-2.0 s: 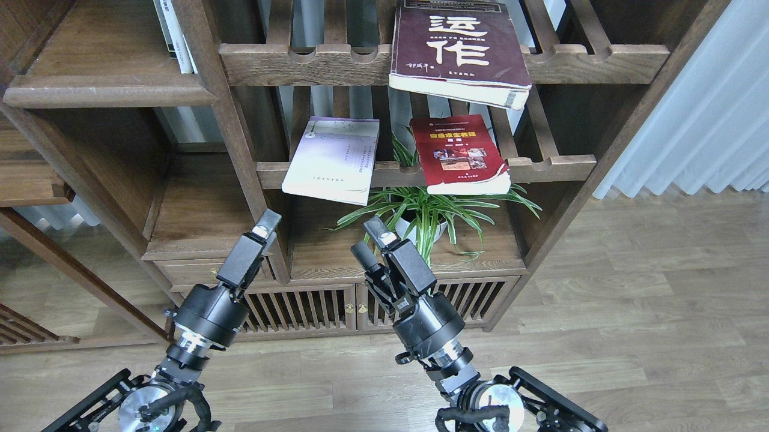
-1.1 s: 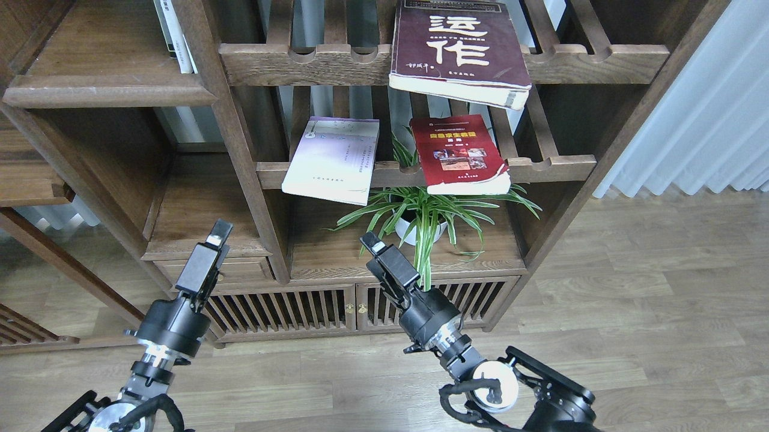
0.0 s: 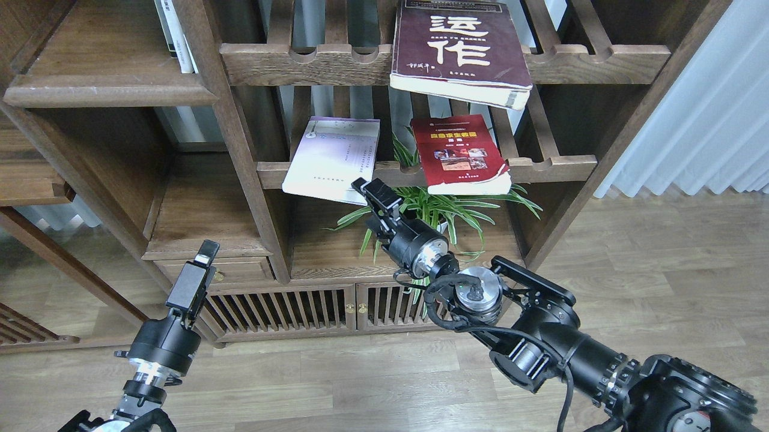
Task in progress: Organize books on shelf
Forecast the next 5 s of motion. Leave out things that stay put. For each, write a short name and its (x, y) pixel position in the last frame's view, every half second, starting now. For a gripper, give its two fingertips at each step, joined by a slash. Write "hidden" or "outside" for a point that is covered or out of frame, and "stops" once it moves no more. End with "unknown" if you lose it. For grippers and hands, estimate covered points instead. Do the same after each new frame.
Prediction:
pale lavender book: (333, 160) (333, 160) (333, 160) (333, 157) (332, 154) (321, 161) (328, 166) (357, 161) (359, 172) (340, 222) (332, 251)
robot's left gripper: (189, 242)/(245, 263) (179, 237)/(236, 257) (179, 235)/(236, 256) (177, 234)/(234, 255) (168, 242)/(225, 260) (166, 245)/(222, 263) (164, 250)/(220, 268) (152, 258)/(209, 267) (174, 257)/(225, 273) (179, 238)/(228, 258) (214, 259)/(258, 283)
robot's right gripper: (381, 197)/(344, 225) (381, 188)/(345, 213) (380, 190)/(360, 202) (372, 187)/(370, 188) (375, 169)/(373, 170) (360, 180)/(358, 181) (367, 197)/(365, 198) (403, 181)/(401, 182) (406, 198)/(404, 200) (390, 241)/(388, 243) (382, 264)/(380, 267)

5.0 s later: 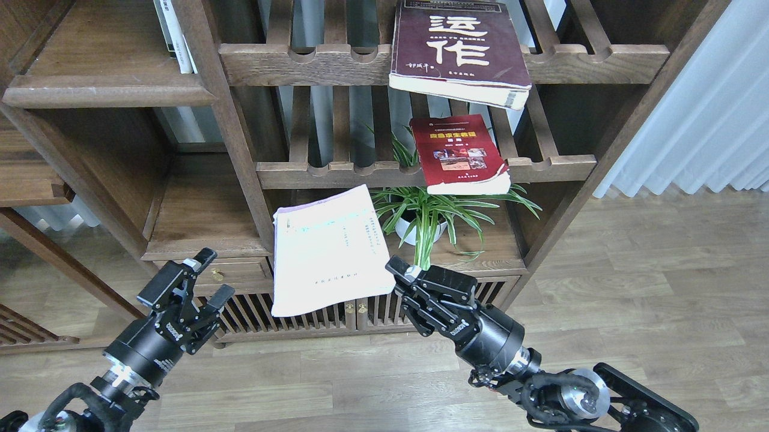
pale lavender book: (332, 252) (325, 270) (318, 276) (319, 281) (319, 285) (321, 287) (317, 285) (310, 291) (297, 294) (236, 284) (182, 229)
robot's left gripper: (216, 260)/(260, 284) (265, 263)/(305, 293) (280, 258)/(318, 292) (281, 250)/(317, 285) (305, 267)/(334, 305) (312, 277)/(328, 298) (315, 285)/(318, 288) (306, 290)/(309, 294) (298, 297)/(301, 301) (236, 287)/(238, 291) (182, 224)/(184, 230)
robot's right gripper: (382, 265)/(380, 267) (379, 284)/(376, 287) (371, 284)/(369, 287) (370, 291)/(368, 294) (366, 293)/(363, 296) (366, 293)/(364, 297) (366, 293)/(364, 297) (373, 287)/(365, 297) (415, 266)/(382, 302) (434, 262)/(399, 293) (414, 263)/(380, 297)

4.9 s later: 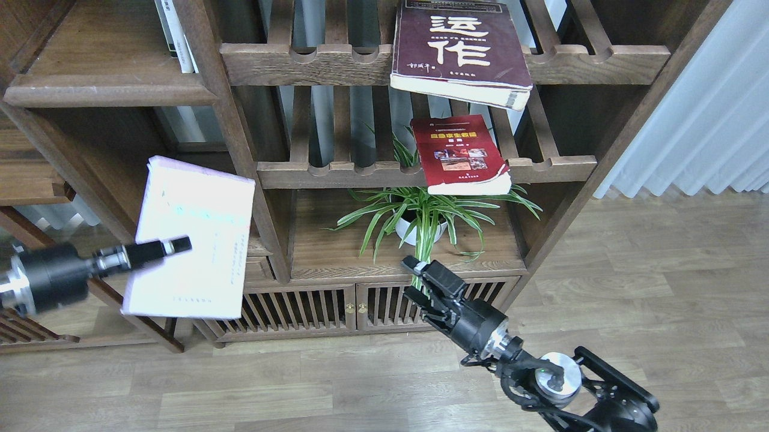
pale lavender book: (191, 240) (146, 181) (91, 122) (2, 63) (3, 70) (8, 25) (12, 2) (10, 0) hidden (64, 0) (92, 2)
robot's left gripper: (189, 234)/(190, 239) (140, 187)/(141, 192) (76, 107)/(79, 113) outside outside outside outside outside outside outside outside
robot's right gripper: (419, 260)/(385, 294) (408, 254)/(374, 287) (401, 255)/(367, 288) (391, 257)/(358, 292) (387, 259)/(355, 296) (385, 262)/(353, 299) (383, 264)/(352, 302) stops

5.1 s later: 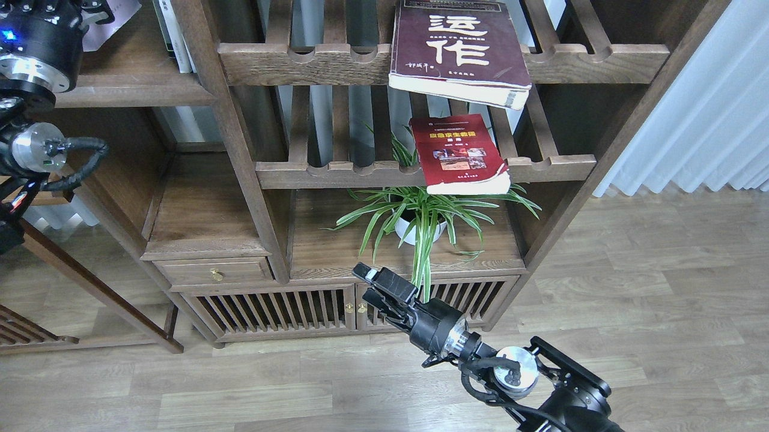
pale lavender book: (101, 2) (119, 9) (121, 14) (113, 18) hidden (112, 24) stops
robot's left gripper: outside outside outside/(128, 15) outside/(119, 17) outside outside/(146, 16) (179, 164)/(244, 194) (207, 195)/(265, 225) (220, 222)/(274, 253) stops
robot's right gripper: (378, 262)/(346, 301) (379, 265)/(348, 304) (380, 265)/(349, 304) (380, 266)/(349, 305) (381, 266)/(349, 305) (381, 265)/(350, 304) (400, 247)/(366, 281) (471, 195)/(431, 212) (488, 174)/(447, 184) (489, 165)/(453, 172) (479, 162)/(464, 164)

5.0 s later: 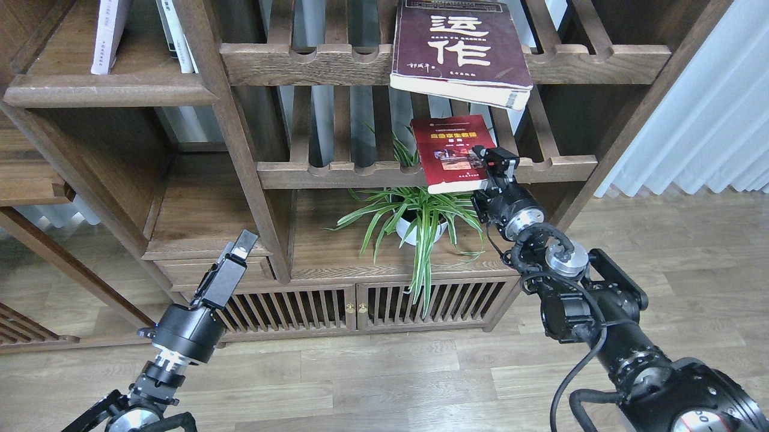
red book: (459, 152) (463, 140) (428, 156) (402, 185) (368, 224) (336, 266) (331, 269) (328, 276) stops
robot's left gripper: (221, 221)/(275, 252) (224, 220)/(277, 250) (223, 216)/(277, 242) (265, 230)/(308, 267) (274, 234)/(316, 273) (297, 264)/(336, 301) (311, 264)/(351, 298) (320, 264)/(352, 292) (330, 266)/(352, 286) (345, 275)/(352, 282) (348, 277)/(351, 279)
robot's right gripper: (478, 162)/(464, 163) (477, 152)/(475, 152) (448, 166)/(446, 166) (418, 203)/(415, 204) (386, 246)/(384, 248) (365, 269)/(363, 271) (357, 276)/(354, 278) (357, 278)/(354, 280) (355, 282)/(352, 284) stops

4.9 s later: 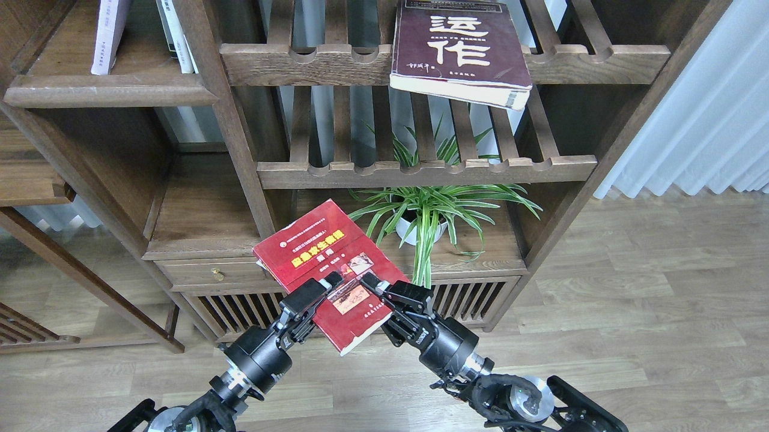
red book: (332, 276) (328, 279) (323, 283) (283, 260) (214, 184) (143, 96) (86, 48) (30, 2) (35, 0) hidden hidden
robot's left gripper: (348, 276)/(351, 279) (348, 278)/(352, 281) (335, 285)/(338, 288) (287, 256)/(289, 260) (211, 185)/(211, 192) (142, 96)/(142, 102) outside/(64, 7) outside outside outside outside
robot's right gripper: (356, 284)/(352, 288) (364, 283)/(336, 315) (422, 245)/(381, 266) (426, 248)/(386, 271) (423, 237)/(384, 262) (418, 241)/(380, 268) (414, 239)/(376, 267) (410, 242)/(372, 271) (406, 245)/(369, 274) (404, 246)/(367, 276) (401, 248)/(365, 279)

